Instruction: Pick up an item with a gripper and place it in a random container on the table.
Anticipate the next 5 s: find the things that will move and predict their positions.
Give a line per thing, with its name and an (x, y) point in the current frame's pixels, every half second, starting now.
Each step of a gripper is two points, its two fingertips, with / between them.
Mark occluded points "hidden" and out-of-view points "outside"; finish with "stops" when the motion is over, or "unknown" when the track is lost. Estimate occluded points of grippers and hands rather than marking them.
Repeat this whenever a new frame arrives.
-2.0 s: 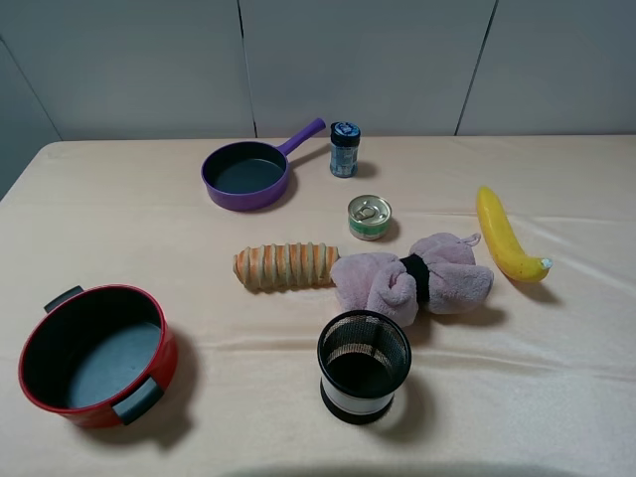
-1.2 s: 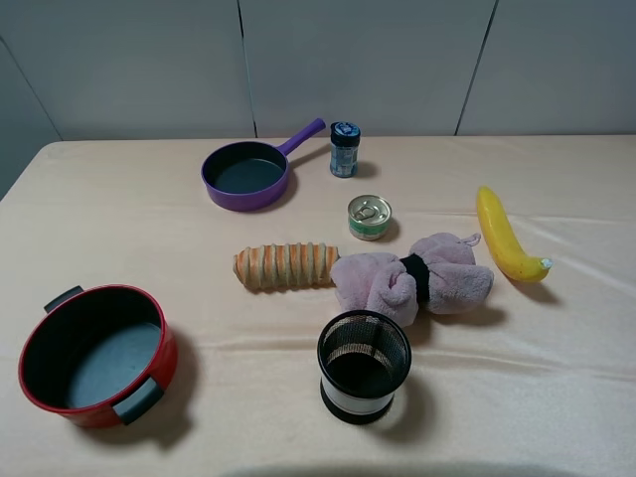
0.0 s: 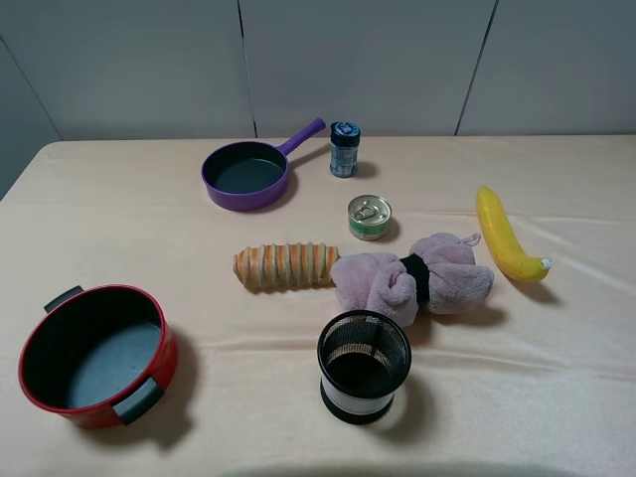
black robot gripper: outside outside outside outside (229, 228)/(232, 215) (258, 254)/(258, 227) (287, 280)/(285, 239) (298, 291)/(295, 244) (298, 286)/(294, 250) (296, 277)/(293, 256) (295, 273)/(292, 253)

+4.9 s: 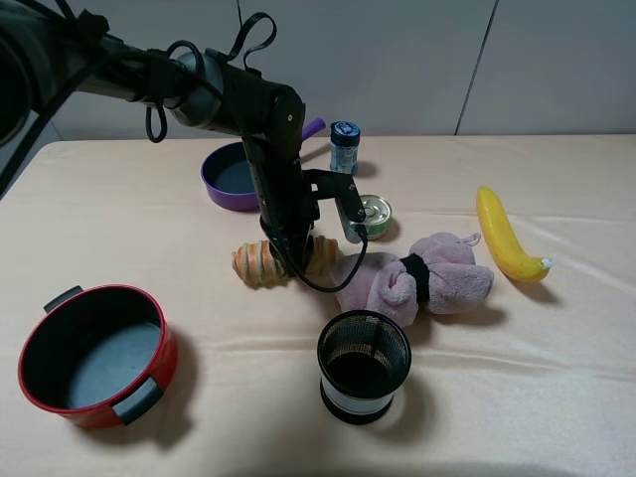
striped spiral bread roll: (285, 260) (282, 246) (270, 224) (249, 206) (228, 200) (162, 247) (99, 291) (96, 310) (97, 322) (94, 333) (114, 345)
black robot gripper: (296, 276)/(293, 256) (293, 262)/(290, 242) (284, 240)/(281, 219) (265, 221)/(262, 200) (247, 217)/(245, 194) (185, 264)/(183, 239) (111, 313)/(119, 285) (106, 338)/(113, 309) (106, 354)/(113, 323) (102, 365)/(110, 331) (112, 364)/(120, 319)

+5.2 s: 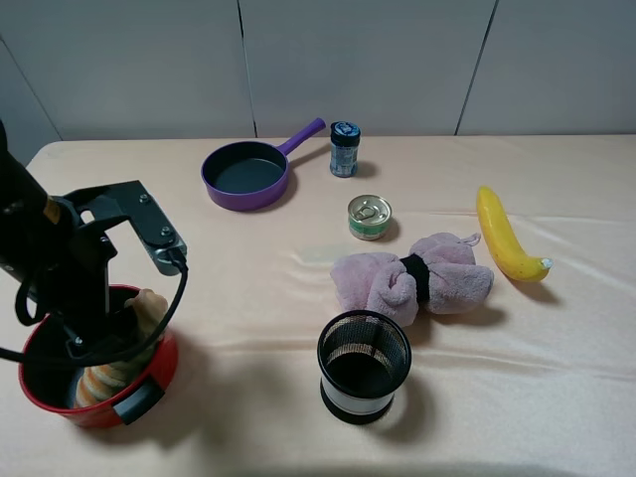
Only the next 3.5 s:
black robot gripper: (115, 364)/(123, 315) (128, 330)/(128, 275) (78, 303)/(49, 244) (12, 292)/(0, 248) outside outside outside outside

